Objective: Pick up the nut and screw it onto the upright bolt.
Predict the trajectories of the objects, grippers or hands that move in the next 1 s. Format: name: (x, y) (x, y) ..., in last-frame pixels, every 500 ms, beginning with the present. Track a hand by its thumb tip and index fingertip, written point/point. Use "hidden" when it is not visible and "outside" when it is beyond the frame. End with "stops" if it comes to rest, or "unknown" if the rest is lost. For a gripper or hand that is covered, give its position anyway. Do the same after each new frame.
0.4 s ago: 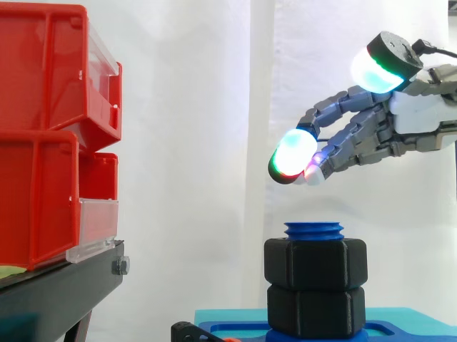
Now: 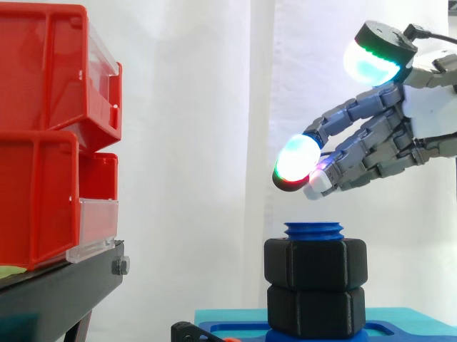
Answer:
five-fingered robot hand: (356, 64)/(293, 167) (351, 63)/(298, 170) (353, 71)/(303, 176)

